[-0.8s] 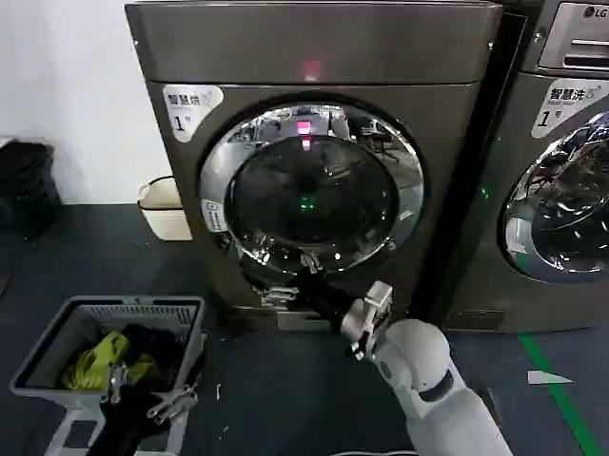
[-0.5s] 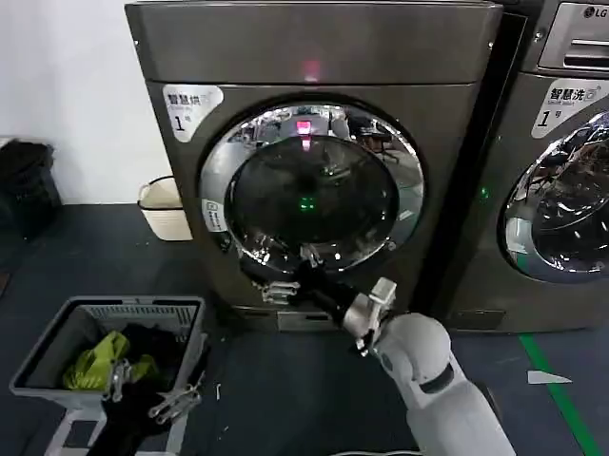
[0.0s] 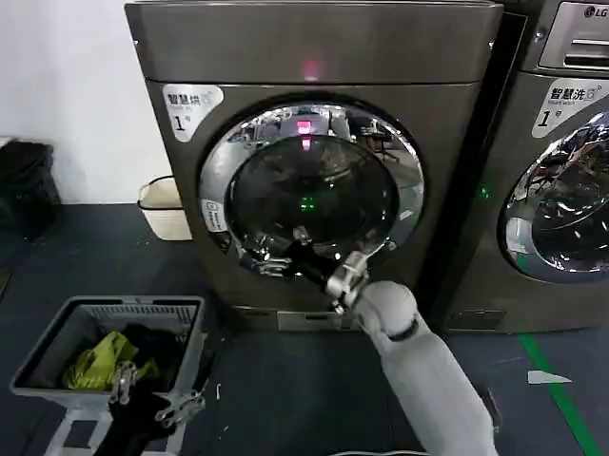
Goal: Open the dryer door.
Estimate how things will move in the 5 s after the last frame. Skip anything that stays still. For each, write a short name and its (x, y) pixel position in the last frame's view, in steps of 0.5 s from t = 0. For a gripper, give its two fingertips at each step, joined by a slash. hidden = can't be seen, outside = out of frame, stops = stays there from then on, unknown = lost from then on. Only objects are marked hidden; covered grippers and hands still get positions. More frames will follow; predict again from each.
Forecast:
round chrome-rimmed dryer door: (312, 190) (312, 190) (312, 190) (312, 190) (311, 193) (304, 202) (306, 216) (312, 232) (325, 250) (352, 270) (403, 284)
left gripper: (150, 343)/(214, 356) (140, 343)/(207, 354) (140, 345)/(206, 356) (140, 346)/(206, 358) (133, 343)/(191, 351) (100, 320)/(149, 340) (96, 301)/(139, 317) (116, 283)/(154, 294) (171, 266)/(201, 283) (240, 264)/(265, 285) (306, 277)/(332, 307)
right gripper: (239, 257)/(274, 225) (224, 243)/(256, 217) (214, 243)/(244, 218) (204, 241)/(231, 218) (198, 253)/(223, 226) (195, 286)/(219, 243) (214, 320)/(226, 264) (244, 353)/(242, 292) (294, 374)/(287, 317) (348, 374)/(344, 320) outside

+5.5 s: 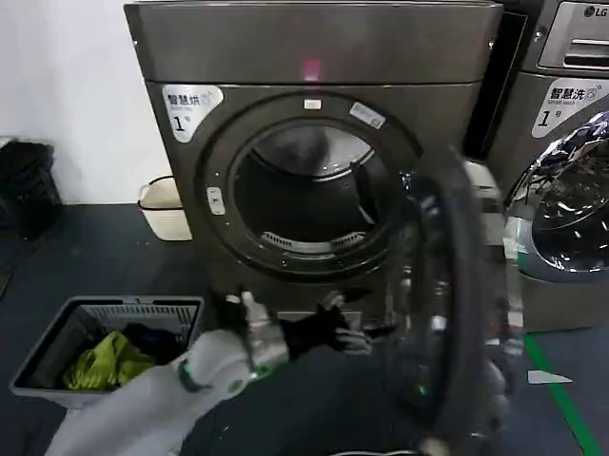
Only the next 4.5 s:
round chrome-rimmed dryer door: (454, 298) (524, 297) (536, 263) (536, 242) stops
left gripper: (372, 291)/(398, 328) (431, 288)/(459, 329) (477, 262)/(507, 299) (458, 229)/(495, 262) (378, 216)/(416, 249) (277, 247)/(303, 288) (173, 287)/(185, 339) (122, 303)/(129, 352) (84, 312)/(89, 357) (62, 317)/(65, 360)

